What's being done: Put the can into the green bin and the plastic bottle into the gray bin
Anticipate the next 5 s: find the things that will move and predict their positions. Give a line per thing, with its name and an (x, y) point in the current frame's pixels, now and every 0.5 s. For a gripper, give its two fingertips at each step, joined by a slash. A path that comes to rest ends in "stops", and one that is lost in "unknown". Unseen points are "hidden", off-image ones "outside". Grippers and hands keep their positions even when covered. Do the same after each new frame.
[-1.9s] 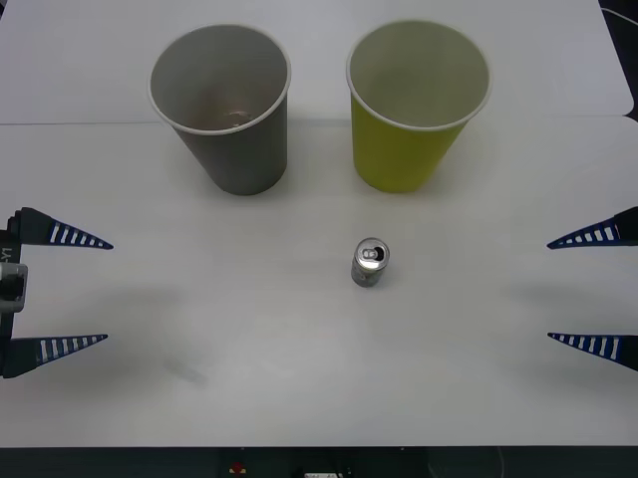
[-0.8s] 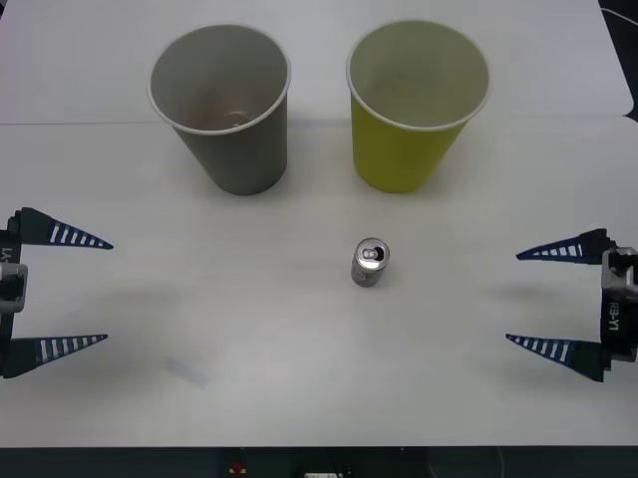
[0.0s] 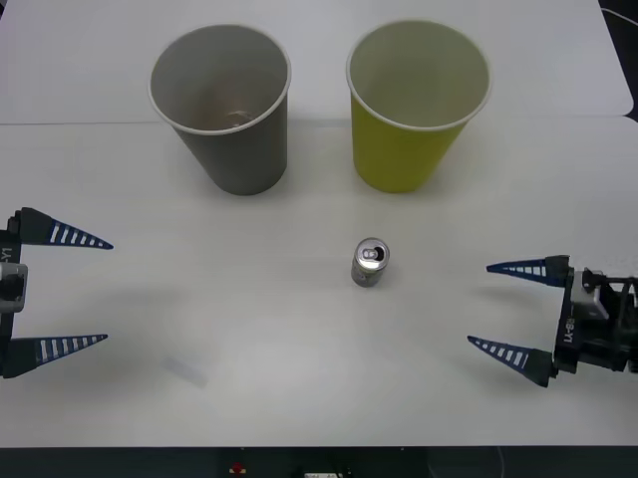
dark aluminum can: (370, 262) (370, 262) (370, 262) (370, 262) (370, 262) (370, 262) (373, 261) (395, 256) (427, 253) (469, 244) (496, 166)
robot's right gripper: (472, 336)/(489, 272) (439, 331)/(458, 272) (406, 326)/(427, 271) (364, 300)/(392, 251) (342, 287)/(372, 239) (340, 269)/(358, 242) (351, 252)/(353, 249) (374, 247)/(376, 244) (407, 244)/(409, 240) (448, 236)/(450, 232) (477, 147)/(480, 143)

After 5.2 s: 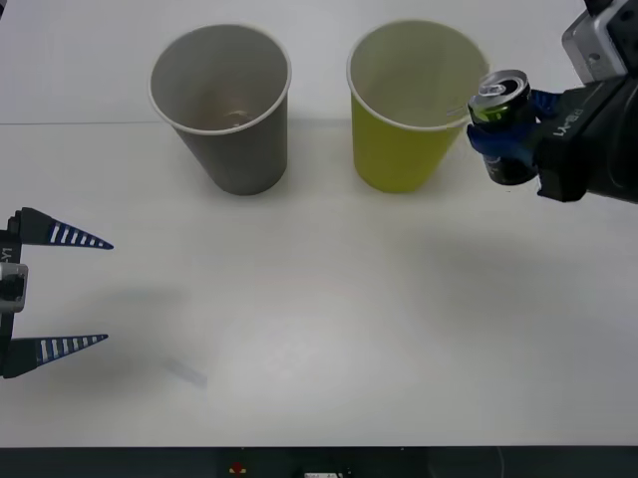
dark aluminum can: (505, 127) (501, 44) (478, 26) (457, 21) (425, 70) (396, 116) (387, 123) stops
robot's right gripper: (478, 111)/(482, 107) (478, 25)/(482, 22) outside (436, 19)/(440, 16) (417, 30)/(442, 12) (403, 37)/outside outside (409, 25)/outside (426, 120)/(477, 65) (435, 190)/(479, 131) (444, 242)/(483, 179)

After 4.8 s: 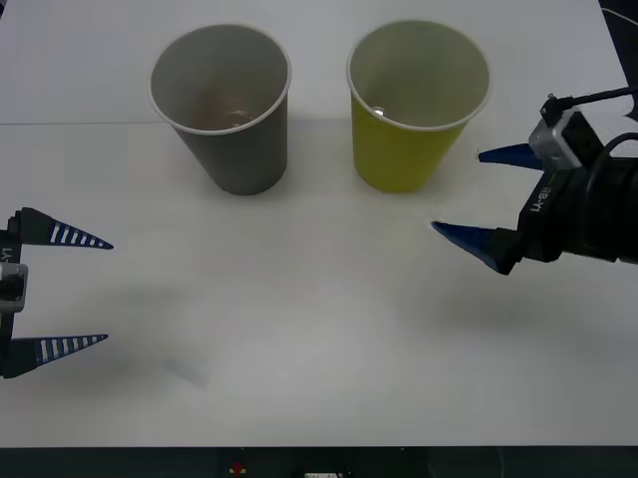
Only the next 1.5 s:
robot's right gripper: (439, 221)/(480, 160) (460, 274)/(493, 207) (499, 311)/(521, 237) (524, 324)/(539, 245)

